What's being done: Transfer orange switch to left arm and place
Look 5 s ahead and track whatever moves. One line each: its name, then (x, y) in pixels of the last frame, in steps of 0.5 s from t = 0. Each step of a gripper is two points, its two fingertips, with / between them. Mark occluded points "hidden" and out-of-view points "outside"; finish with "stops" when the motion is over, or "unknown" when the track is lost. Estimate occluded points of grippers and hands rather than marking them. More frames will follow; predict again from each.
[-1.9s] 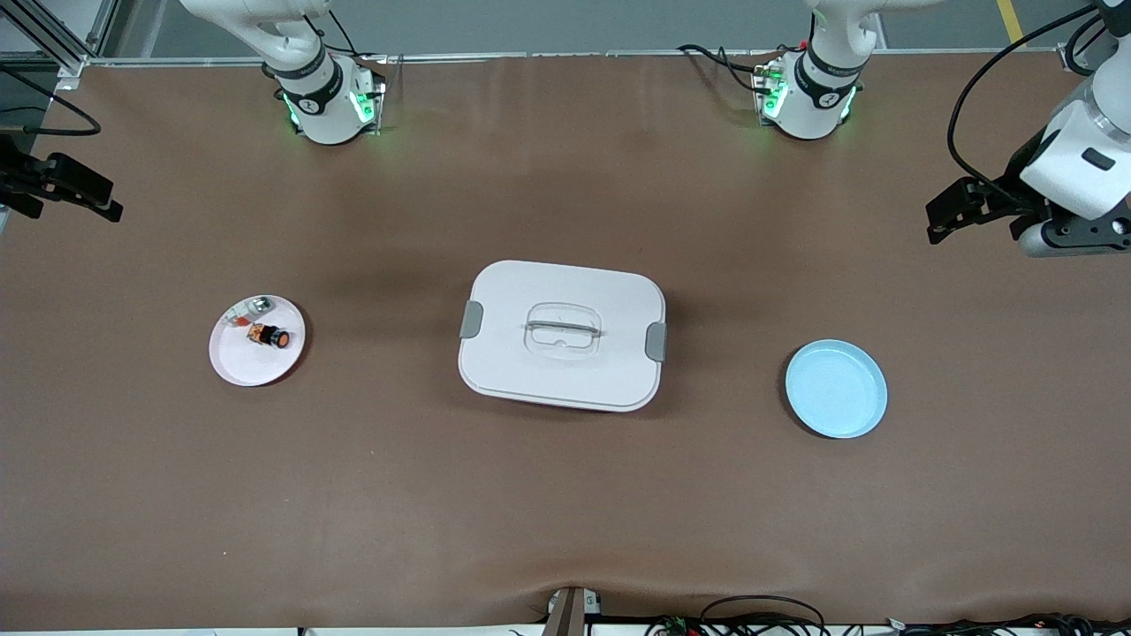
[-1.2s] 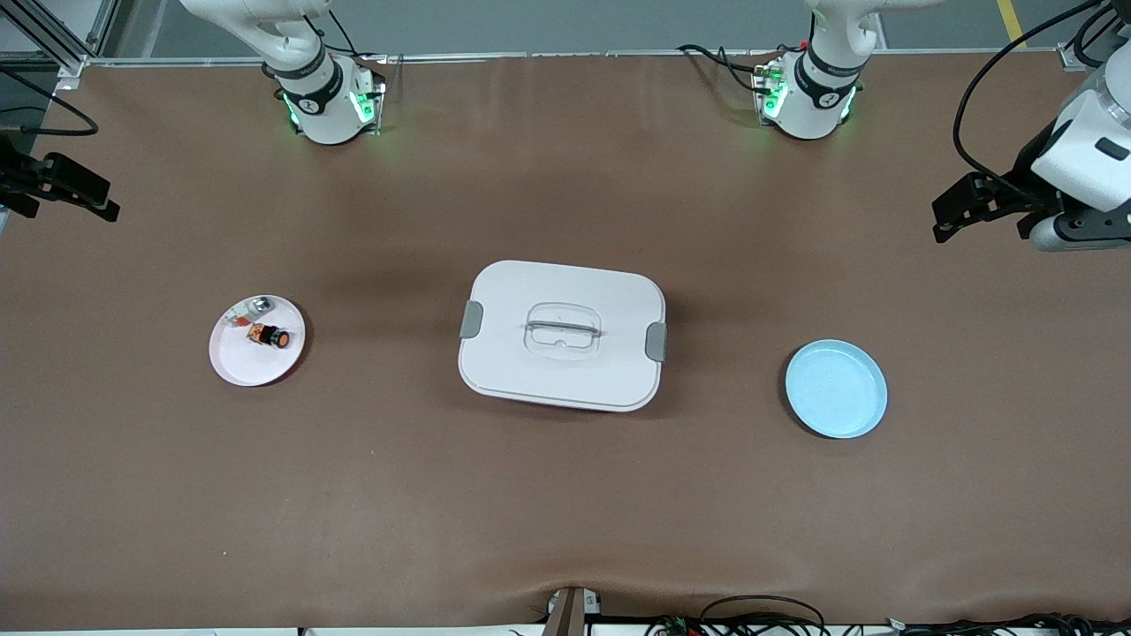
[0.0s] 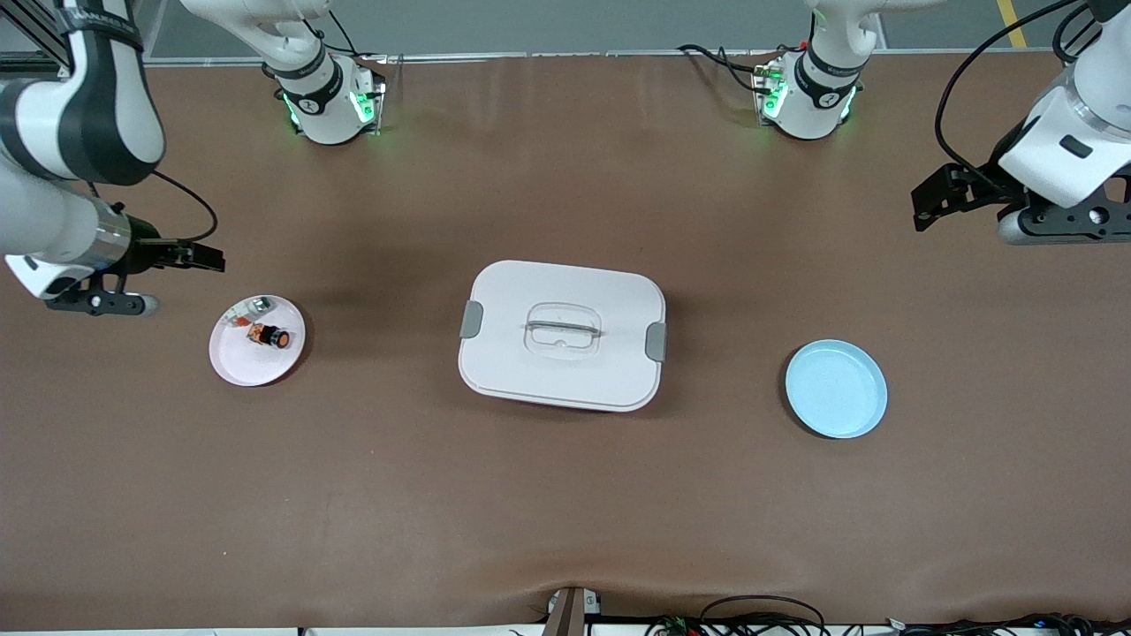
orange and black switch: (269, 336) (269, 336) (269, 336) (269, 336) (269, 336) (269, 336) (269, 336) (268, 335) (269, 317) (278, 270) (359, 220)
robot's right gripper: (166, 262)/(221, 266) (203, 283)/(251, 288) (222, 306)/(266, 314) (237, 316)/(278, 324) (240, 328)/(281, 337) (247, 335)/(287, 344) (253, 338)/(283, 345) (253, 340)/(283, 346) (245, 333)/(277, 338) (239, 273)/(276, 282) (328, 209)/(367, 231)

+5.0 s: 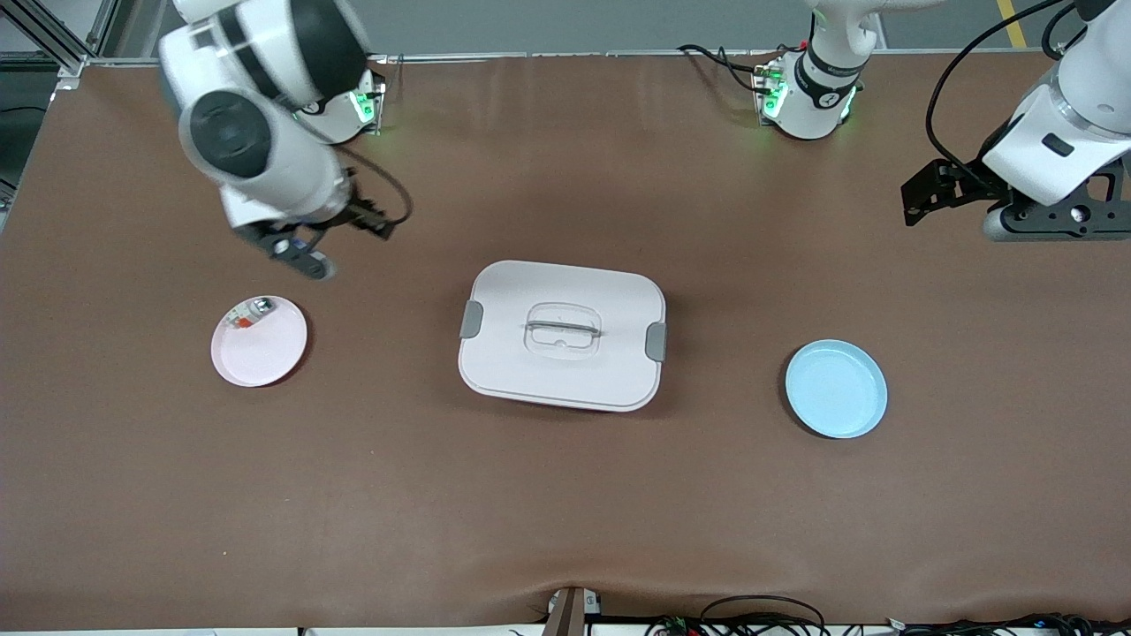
orange and black switch: (371, 216) (511, 170) (603, 149) (674, 157) (676, 158) (676, 158) (677, 159) (695, 190) (714, 222) (744, 257) (793, 297)
robot's left gripper: (910, 219)/(987, 219) (912, 218)/(988, 219) (868, 205)/(937, 213) (774, 160)/(838, 180) (710, 143)/(763, 168) (662, 152)/(710, 177) (659, 173)/(681, 183) (660, 176)/(678, 185) (681, 206)/(699, 215) (730, 244)/(749, 253) (789, 287)/(806, 300)
robot's right gripper: (341, 203)/(380, 226) (493, 152)/(523, 184) (604, 144)/(623, 185) (676, 155)/(686, 200) (686, 155)/(694, 201) (686, 155)/(693, 201) (686, 157)/(694, 203) (685, 160)/(693, 206) (682, 156)/(691, 217) (677, 154)/(687, 216) (606, 135)/(631, 191)

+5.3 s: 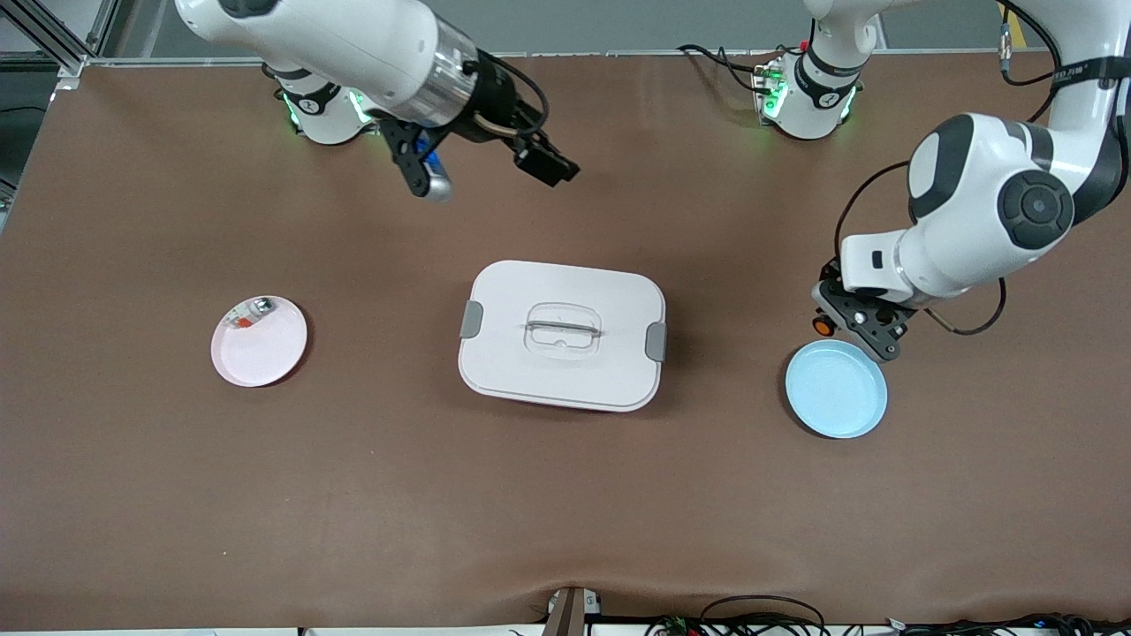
orange and black switch: (825, 323) (842, 350) (857, 374) (850, 380) stops
robot's left gripper: (821, 310)/(836, 325) (846, 344)/(855, 361) (854, 368)/(857, 386) (844, 378)/(844, 395) (835, 379)/(835, 395) (842, 379)/(841, 395) (846, 371)/(849, 410) (894, 358)/(915, 408) (953, 341)/(998, 390) (932, 340)/(998, 368) (916, 306)/(989, 310)
robot's right gripper: (538, 122)/(572, 171) (415, 132)/(462, 160) (276, 184)/(335, 193) (145, 219)/(209, 221) (72, 238)/(141, 243) (56, 255)/(125, 260) (58, 255)/(128, 260) (67, 256)/(138, 259) (71, 257)/(141, 261) (67, 236)/(138, 235) (56, 230)/(127, 229)

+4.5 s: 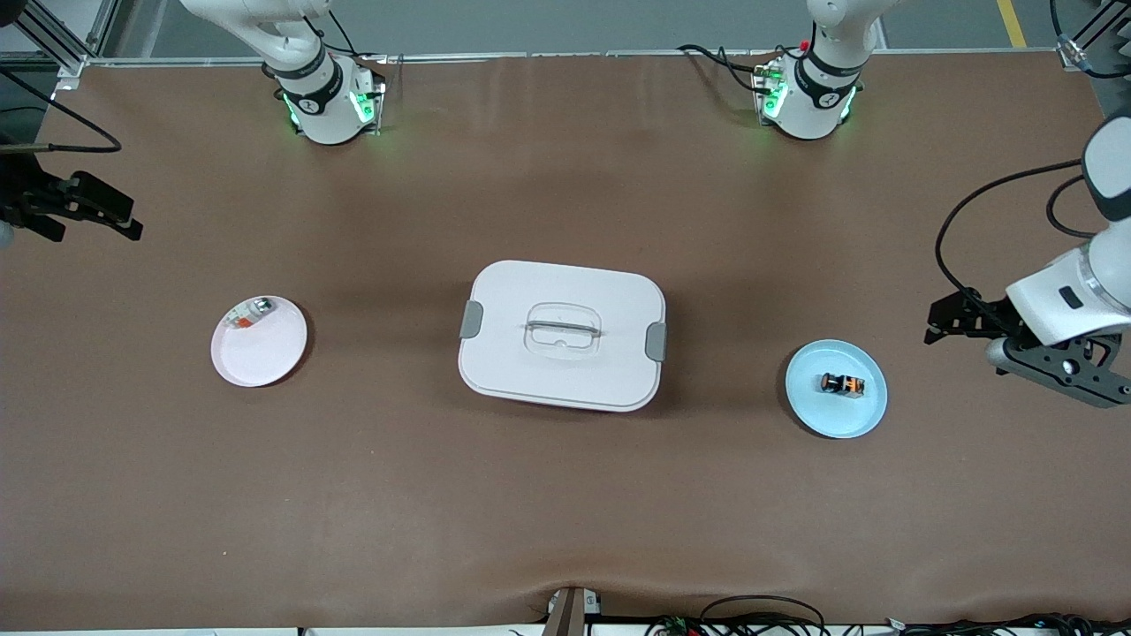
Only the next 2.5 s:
robot's left gripper: (929, 338)/(995, 365) (912, 301)/(984, 304) (941, 261)/(1019, 258) (942, 219)/(1019, 216) (949, 194)/(1027, 191) (952, 196)/(1030, 192)

